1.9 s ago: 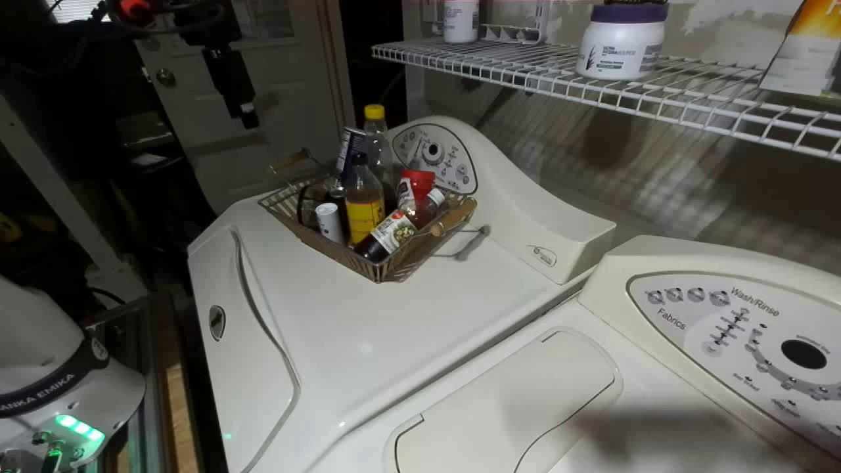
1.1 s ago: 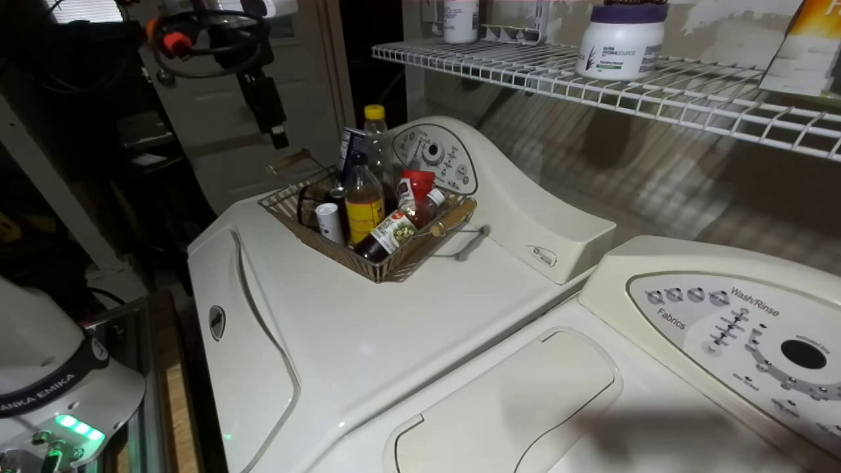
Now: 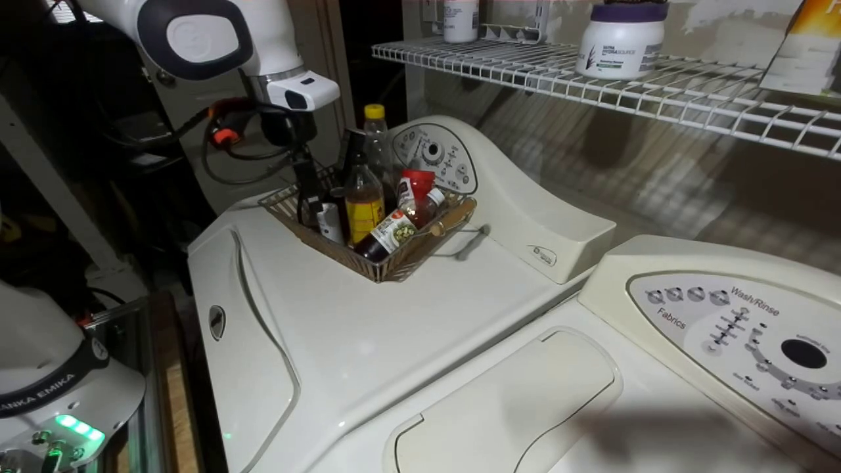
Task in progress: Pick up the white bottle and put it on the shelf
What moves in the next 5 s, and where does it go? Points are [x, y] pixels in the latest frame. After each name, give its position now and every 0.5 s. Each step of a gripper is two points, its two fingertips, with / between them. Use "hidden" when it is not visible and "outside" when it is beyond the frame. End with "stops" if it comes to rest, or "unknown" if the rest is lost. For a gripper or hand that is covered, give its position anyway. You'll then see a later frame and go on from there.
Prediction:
small white bottle: [331, 227] [331, 227] [331, 227] [331, 227] [332, 229] [321, 219] [301, 171] [293, 110] [320, 40] [364, 19] [380, 12]
gripper: [318, 211]/[312, 189] [321, 219]/[321, 194] [325, 224]/[326, 199] [329, 225]/[331, 207] [331, 225]/[332, 212] [320, 216]/[321, 205] [293, 173]/[294, 166] [280, 91]/[279, 88] [306, 11]/[300, 12] outside outside

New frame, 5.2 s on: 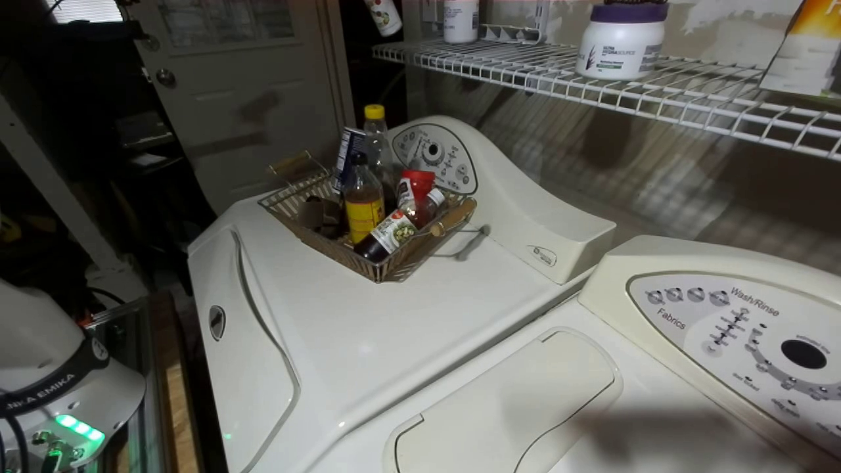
small white bottle: [382, 11] [398, 11] [419, 8] [435, 11] [438, 16] [441, 22] [446, 26] [453, 28] stops
gripper: outside outside outside outside outside outside/[427, 5] [451, 5]/[434, 14] [458, 6]/[437, 15] [469, 11]/[432, 26] outside/[434, 7] outside

